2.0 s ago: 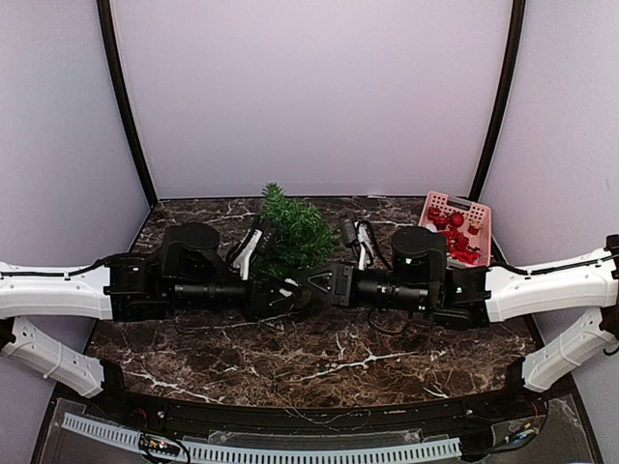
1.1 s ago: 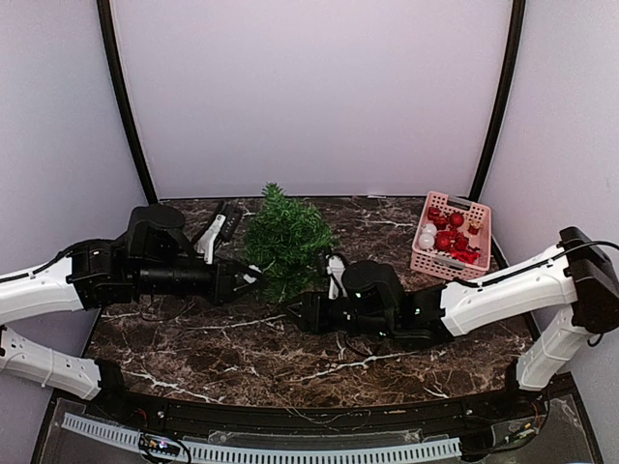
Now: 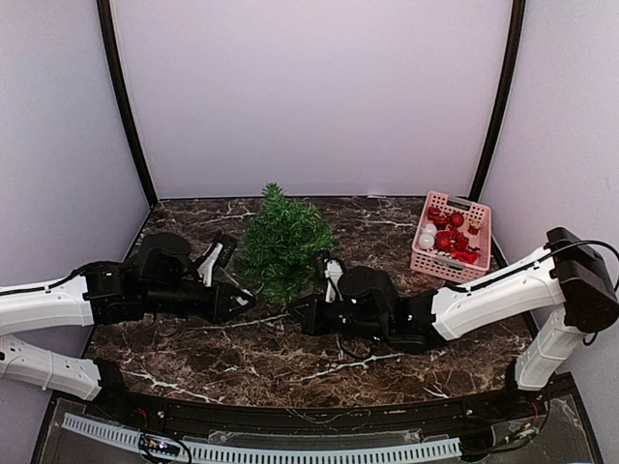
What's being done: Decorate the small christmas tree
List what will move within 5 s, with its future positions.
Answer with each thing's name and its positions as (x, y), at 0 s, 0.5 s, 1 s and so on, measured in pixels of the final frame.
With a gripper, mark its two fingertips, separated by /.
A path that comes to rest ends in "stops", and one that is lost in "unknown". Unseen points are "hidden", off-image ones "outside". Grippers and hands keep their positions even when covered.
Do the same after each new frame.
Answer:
thin wire fairy lights: (278, 367) (277, 365) (277, 365) (280, 368) (282, 370) (278, 369) (277, 369) (275, 368) (274, 366) (271, 355) (269, 344)
robot's left gripper: (250, 301)/(254, 302) (241, 291)/(246, 291) (241, 291)/(245, 292) (236, 291)/(248, 293) (229, 288)/(247, 291) (213, 289)/(232, 294) (238, 336)/(256, 343) (253, 341)/(261, 344) (248, 320)/(248, 320) (240, 296)/(240, 296) (230, 280)/(230, 280)
robot's right gripper: (289, 307)/(289, 307) (289, 308)/(289, 308) (282, 311)/(282, 311) (284, 302)/(284, 302) (286, 299)/(286, 299) (294, 293)/(300, 293) (309, 291)/(322, 292) (309, 293)/(323, 293) (311, 295)/(325, 294) (298, 305)/(316, 300) (280, 326)/(308, 313)

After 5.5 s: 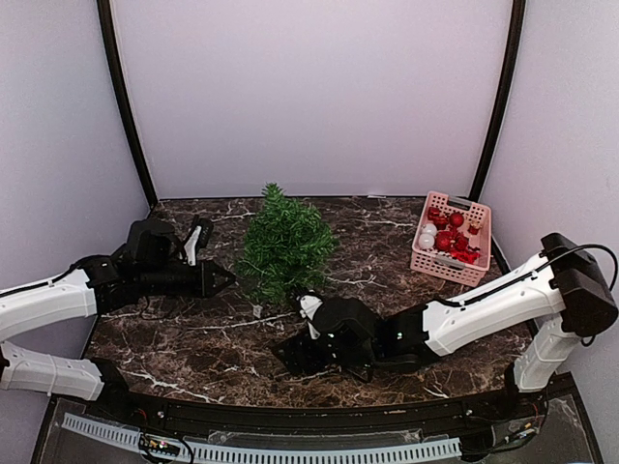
thin wire fairy lights: (266, 334) (267, 332) (268, 332) (268, 332) (267, 324) (263, 295) (257, 272) (252, 254) (254, 238) (259, 228) (268, 226)
robot's left gripper: (233, 278)/(234, 278) (235, 275)/(235, 275) (234, 274)/(234, 274) (233, 273)/(234, 273) (232, 268)/(232, 268) (229, 266)/(230, 266) (221, 257)/(235, 255) (194, 229)/(219, 230) (227, 211)/(246, 217) (246, 203)/(248, 203) (262, 193)/(264, 193)
robot's right gripper: (273, 350)/(302, 333) (283, 370)/(303, 353) (299, 369)/(308, 362) (297, 369)/(301, 366) (297, 347)/(297, 347) (300, 304)/(300, 304) (267, 229)/(267, 229) (264, 200)/(264, 200) (274, 182)/(274, 182) (285, 171)/(285, 171) (304, 164)/(304, 164)

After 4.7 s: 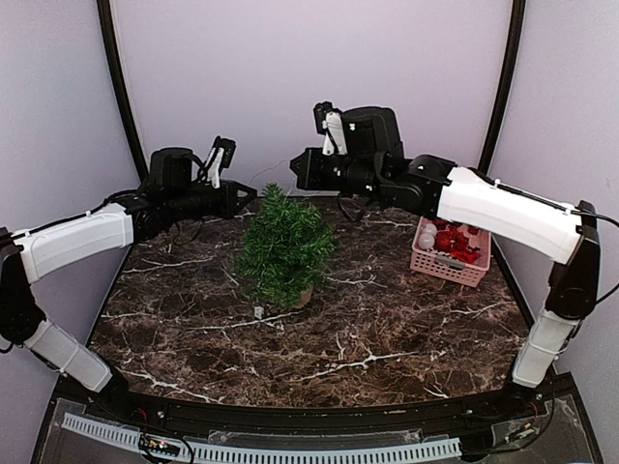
thin wire fairy lights: (263, 224) (271, 228) (278, 232) (283, 237) (284, 244) (281, 246) (278, 250) stops
robot's left gripper: (253, 194)/(255, 194) (265, 195)/(269, 196) (245, 188)/(265, 191) (248, 185)/(268, 189) (270, 195)/(281, 198) (276, 192)/(278, 192) (260, 192)/(276, 196) (262, 186)/(282, 190) (275, 192)/(277, 193) stops
robot's right gripper: (294, 164)/(294, 164) (310, 170)/(310, 170) (333, 192)/(333, 192) (343, 188)/(343, 188) (344, 211)/(344, 211) (345, 218)/(345, 218) (340, 220)/(340, 220) (332, 213)/(332, 213) (332, 201)/(332, 201) (329, 207)/(329, 207) (341, 226)/(341, 226)

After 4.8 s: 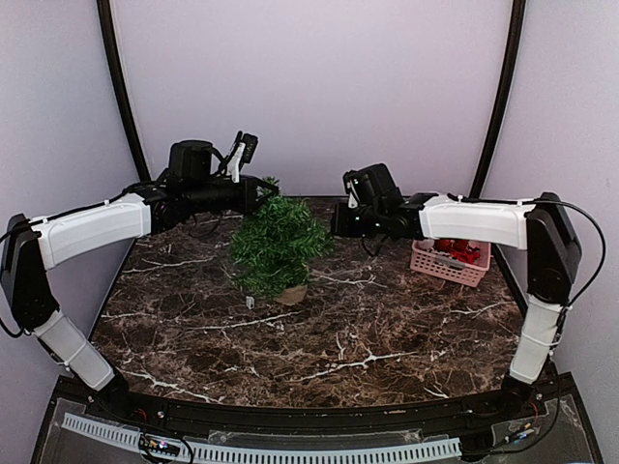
robot's left gripper: (275, 191)/(276, 191) (275, 190)/(276, 190) (275, 190)/(276, 191) (276, 191)/(276, 191) (271, 190)/(280, 193) (252, 184)/(275, 190) (242, 189)/(266, 196) (236, 203)/(258, 212) (222, 255)/(242, 262) (226, 314)/(240, 318) (244, 308)/(255, 310)
robot's right gripper: (334, 222)/(334, 222) (338, 225)/(338, 225) (322, 241)/(322, 241) (319, 234)/(319, 234) (315, 239)/(322, 241) (327, 219)/(347, 225) (327, 225)/(354, 233) (320, 215)/(348, 225) (343, 192)/(373, 202) (361, 235)/(386, 239) (362, 231)/(384, 236)

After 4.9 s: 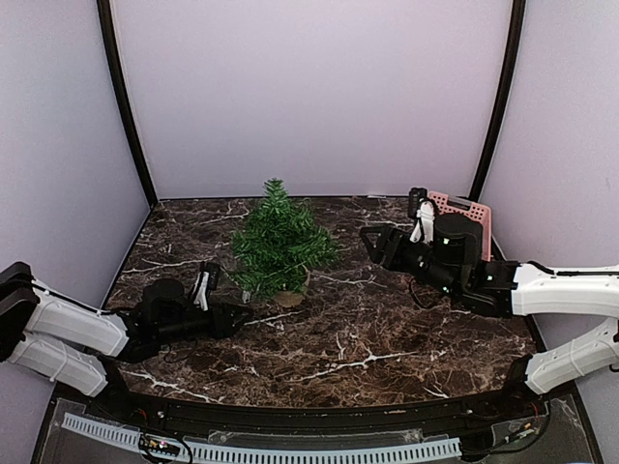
robot's left gripper: (242, 310)/(253, 312) (254, 303)/(257, 304) (247, 296)/(248, 296) (231, 296)/(232, 296) (233, 284)/(233, 284) (231, 285)/(238, 285) (210, 294)/(226, 294) (199, 282)/(211, 274) (223, 269)/(232, 261) (235, 270)/(243, 264) (247, 270)/(252, 267)
robot's right gripper: (362, 231)/(384, 236) (367, 229)/(387, 234) (373, 228)/(391, 233) (376, 225)/(394, 229) (368, 233)/(386, 234) (361, 239)/(379, 239) (364, 234)/(384, 235) (367, 233)/(387, 235) (363, 226)/(383, 229) stops

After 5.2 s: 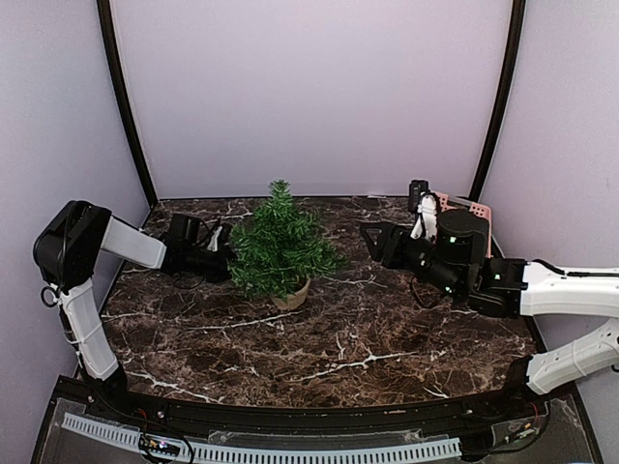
thin wire fairy lights: (272, 264) (270, 262) (265, 261) (261, 255) (260, 251) (262, 252) (263, 253) (263, 253) (264, 248) (265, 243) (266, 242)
robot's left gripper: (249, 270)/(250, 269) (227, 254)/(227, 254) (203, 243)/(203, 243) (202, 213)/(202, 213) (214, 206)/(214, 206) (221, 217)/(221, 218) (227, 225)/(227, 226) (228, 227)/(228, 227) (228, 215)/(228, 216) (235, 200)/(236, 201) (224, 195)/(235, 198)
robot's right gripper: (363, 225)/(382, 228) (372, 222)/(391, 226) (376, 221)/(394, 225) (339, 194)/(361, 194) (279, 174)/(305, 170) (250, 200)/(263, 191) (237, 209)/(245, 202) (236, 216)/(239, 214) (246, 194)/(246, 194) (259, 157)/(259, 157) (273, 158)/(273, 158)

